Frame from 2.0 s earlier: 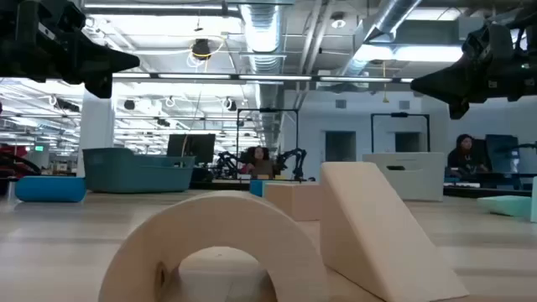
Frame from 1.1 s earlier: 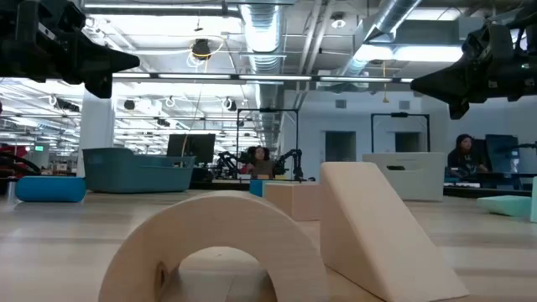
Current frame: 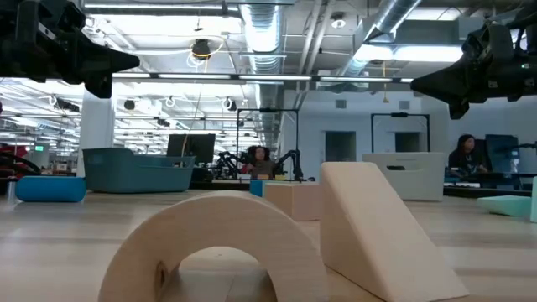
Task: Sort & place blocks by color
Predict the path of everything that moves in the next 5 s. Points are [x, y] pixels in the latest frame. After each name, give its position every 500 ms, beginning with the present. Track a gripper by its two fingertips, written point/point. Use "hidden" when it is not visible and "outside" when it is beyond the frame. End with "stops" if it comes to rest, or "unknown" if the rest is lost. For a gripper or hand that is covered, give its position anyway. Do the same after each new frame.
robot's left gripper: [138, 64]/[138, 64] [138, 64]/[138, 64] [141, 54]/[141, 54] [155, 82]/[155, 82] [186, 80]/[189, 77] [228, 96]/[232, 95] [273, 133]/[276, 132] [264, 173]/[267, 174] [256, 180]/[257, 183] [258, 180]/[258, 182] [259, 191]/[260, 193]
robot's right gripper: [412, 88]/[411, 91] [412, 88]/[411, 91] [412, 80]/[411, 83] [416, 49]/[414, 53] [412, 55]/[412, 58] [404, 56]/[403, 64] [390, 79]/[392, 93] [385, 85]/[390, 98] [384, 90]/[388, 102] [383, 88]/[388, 100] [380, 84]/[384, 96]

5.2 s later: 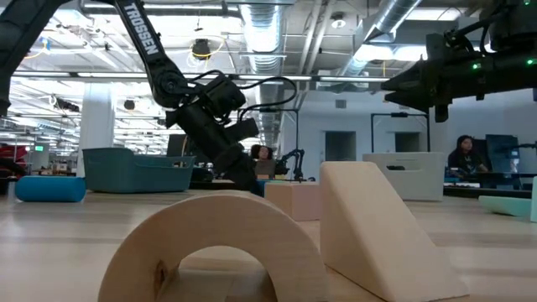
blue rectangular block: [261, 190] [235, 162] [195, 161] [152, 166] hidden hidden hidden hidden hidden hidden hidden
robot's left gripper: [259, 190]/[260, 191] [226, 162]/[229, 164] [164, 149]/[170, 151] [134, 167]/[141, 169] [124, 168]/[134, 172] [129, 163]/[139, 168] [173, 114]/[178, 112] [192, 76]/[189, 67] [200, 105]/[194, 98] [211, 121]/[209, 110] [212, 119]/[209, 106]
robot's right gripper: [380, 85]/[384, 97] [380, 86]/[384, 97] [380, 90]/[385, 100] [380, 93]/[384, 103] [380, 92]/[384, 103] [378, 91]/[383, 103] [355, 66]/[358, 80] [331, 82]/[330, 96] [315, 172]/[311, 172] [330, 215]/[318, 211] [318, 216]/[309, 212]

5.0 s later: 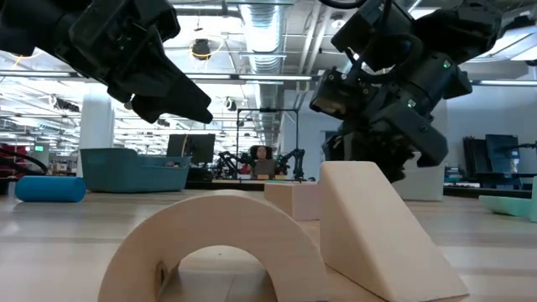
blue cube block: hidden [315, 190] [288, 52] [270, 16] [266, 16] hidden hidden hidden hidden hidden hidden
robot's left gripper: [212, 119]/[209, 106] [213, 115]/[210, 102] [249, 20]/[238, 13] [267, 8]/[257, 18] outside outside outside outside outside outside outside
robot's right gripper: [318, 216]/[309, 212] [319, 195]/[313, 196] [295, 35]/[283, 61] [266, 8]/[259, 36] outside outside outside outside outside outside outside

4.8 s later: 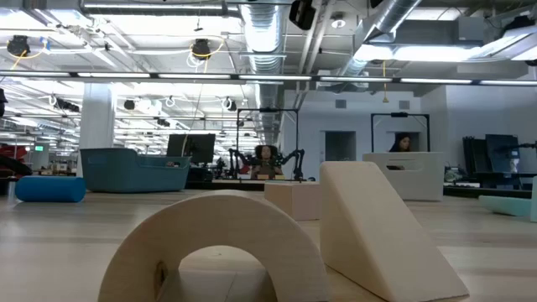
robot's left gripper: outside outside [184, 87]/[189, 85] [139, 143]/[146, 143] [122, 171]/[131, 171] [111, 182]/[126, 183] [134, 148]/[149, 148] [150, 83]/[157, 73] [125, 76]/[125, 64] [112, 86]/[111, 75] [111, 88]/[112, 78]
robot's right gripper: outside outside [265, 18]/[271, 35] [267, 34]/[275, 52] [278, 57]/[288, 74] [278, 59]/[289, 76] [277, 62]/[289, 81] [200, 70]/[214, 92] [96, 98]/[122, 113] [45, 170]/[78, 172] [62, 187]/[89, 186]

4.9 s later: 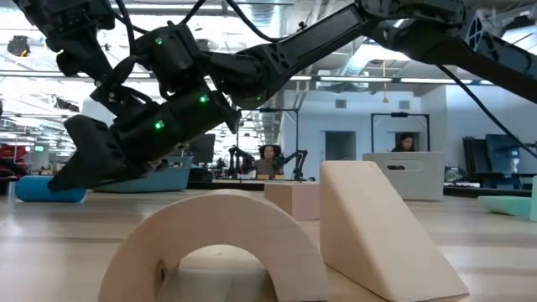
blue cylinder block: [50, 189] [73, 167] [96, 146] [126, 115] [165, 73] [177, 55] [169, 49] [167, 46] [160, 61] [151, 79] [138, 102]
robot's left gripper: [112, 88]/[112, 77] [110, 91]/[113, 80] [109, 90]/[111, 78] [125, 78]/[124, 64] [168, 61]/[166, 45] [181, 57]/[178, 44] [179, 57]/[174, 41] [178, 55]/[175, 46] [178, 59]/[175, 51] [165, 83]/[166, 78] [140, 109]/[144, 107]
robot's right gripper: [58, 185]/[87, 185] [70, 188]/[86, 187] [84, 182]/[97, 183] [160, 98]/[168, 104] [188, 58]/[194, 65] [189, 51]/[195, 59] [183, 43]/[189, 52] [182, 41]/[188, 51] [181, 41]/[188, 52] [221, 36]/[229, 47] [235, 58]/[243, 70]

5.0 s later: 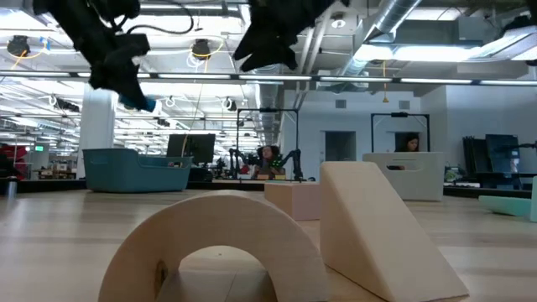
blue cylinder block: [138, 102] [124, 136] hidden hidden hidden hidden hidden hidden hidden hidden hidden
robot's left gripper: [140, 109]/[144, 107] [126, 146]/[132, 146] [120, 171]/[127, 172] [119, 174]/[131, 175] [160, 124]/[171, 120] [211, 63]/[214, 53] [223, 40]/[223, 26] [258, 16]/outside outside outside [239, 7]/outside
robot's right gripper: [235, 58]/[243, 70] [292, 50]/[301, 63] [338, 75]/[349, 88] [370, 92]/[383, 103] [402, 98]/[418, 111] [439, 85]/[456, 104] [451, 104]/[464, 119] [484, 91]/[485, 106] outside outside [455, 58]/[447, 87]

